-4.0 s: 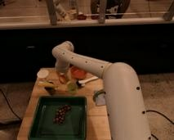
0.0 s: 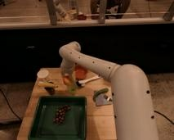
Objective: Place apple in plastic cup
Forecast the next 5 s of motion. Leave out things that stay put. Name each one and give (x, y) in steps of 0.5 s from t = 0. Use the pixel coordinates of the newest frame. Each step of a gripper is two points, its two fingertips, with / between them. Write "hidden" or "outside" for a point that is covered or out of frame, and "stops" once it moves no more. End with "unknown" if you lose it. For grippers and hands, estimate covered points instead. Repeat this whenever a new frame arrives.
red-yellow apple: (67, 80) (69, 81) (70, 81) (71, 83) (71, 87) stops
robot's right gripper: (66, 79)/(65, 78) (69, 80)/(65, 79) (77, 83)/(63, 77) (78, 84)/(63, 76) stops

